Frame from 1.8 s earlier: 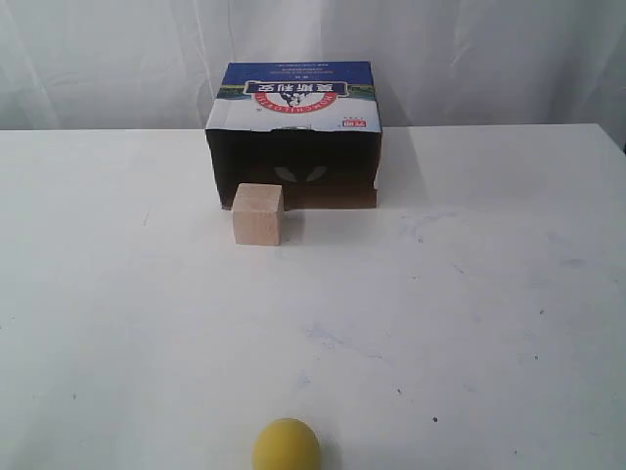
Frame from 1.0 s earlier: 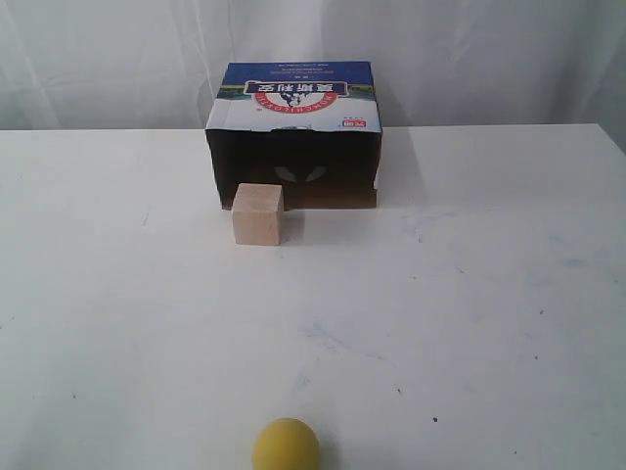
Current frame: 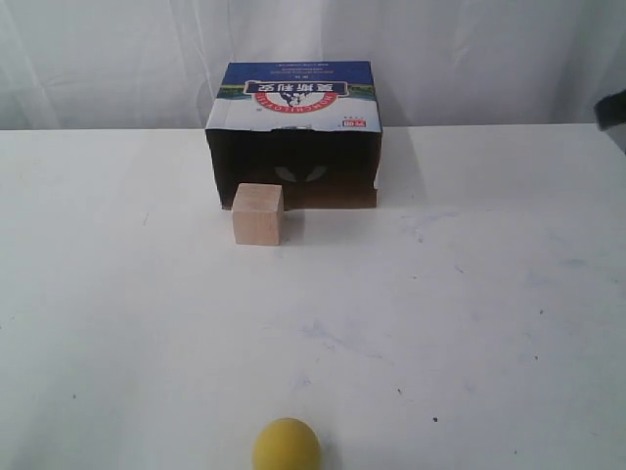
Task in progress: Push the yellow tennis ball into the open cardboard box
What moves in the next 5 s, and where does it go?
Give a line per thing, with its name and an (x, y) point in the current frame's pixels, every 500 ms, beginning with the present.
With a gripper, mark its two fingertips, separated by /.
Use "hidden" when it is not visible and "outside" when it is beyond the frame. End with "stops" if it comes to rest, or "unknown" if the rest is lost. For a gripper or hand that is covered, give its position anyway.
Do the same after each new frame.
yellow tennis ball: (287, 451) (287, 451) (287, 451) (287, 451) (287, 446) (287, 436) (288, 427) (281, 428) (273, 428) (284, 406) (310, 371)
robot's right gripper: outside (315, 309)/(315, 309) (270, 395)/(270, 395) (263, 457)/(263, 457) (262, 446)/(262, 446) (272, 413)/(272, 413) (257, 376)/(257, 376) (233, 443)/(233, 443) (236, 445)/(236, 445) (269, 399)/(269, 399) (301, 351)/(301, 351)

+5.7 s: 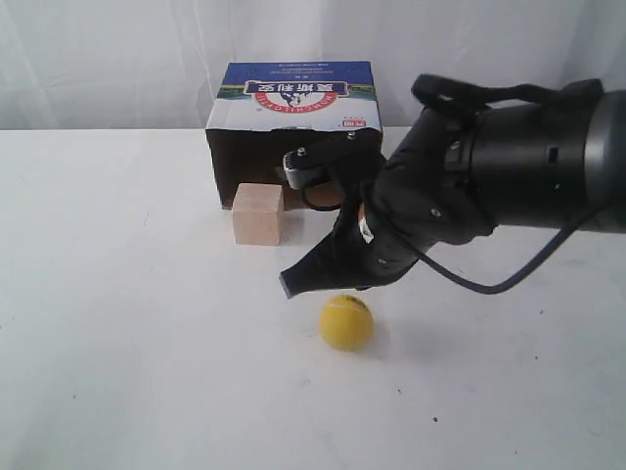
yellow tennis ball: (346, 322) (373, 290) (381, 268) (374, 260) (360, 241) (345, 216) (335, 208) (332, 223) (334, 233) (346, 189) (331, 165)
robot's right gripper: (346, 274)/(346, 274) (356, 272)/(356, 271) (381, 255)/(381, 255) (369, 237)/(369, 237) (365, 230)/(365, 230) (359, 219)/(359, 219) (356, 244)/(356, 244) (341, 228)/(341, 228) (319, 286)/(319, 286) (345, 228)/(345, 228) (344, 233)/(344, 233)

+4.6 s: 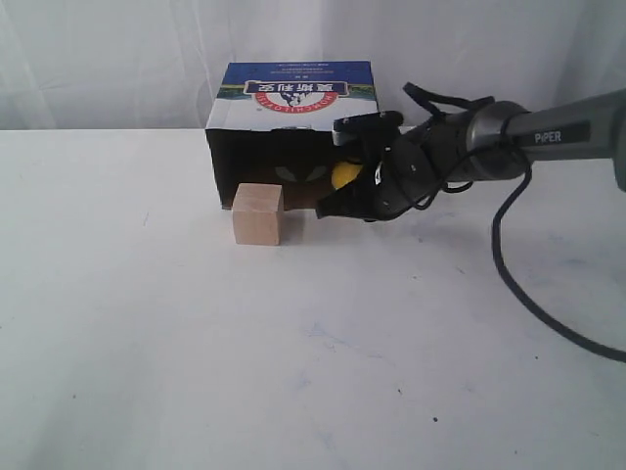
yellow tennis ball: (349, 177) (327, 162) (304, 147) (282, 131) (251, 133) (271, 135) (284, 134) (271, 134) (256, 134) stops
robot's right gripper: (357, 214)/(357, 214) (344, 232)/(344, 232) (400, 226)/(400, 226) outside outside outside outside outside outside outside outside

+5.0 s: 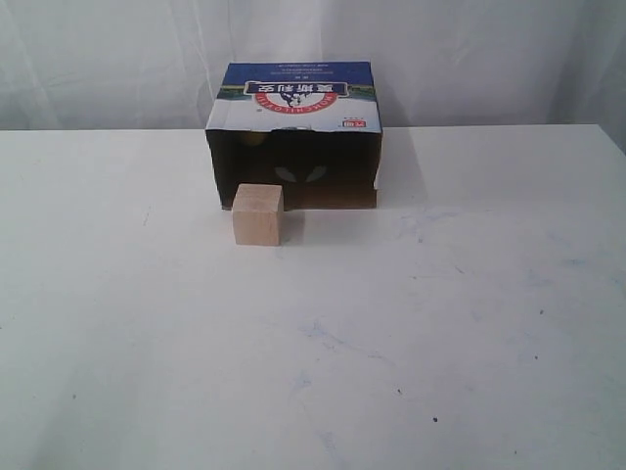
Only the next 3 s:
yellow tennis ball: (253, 131) (268, 132) (278, 135) (265, 136) (257, 136) (269, 133) (271, 135)

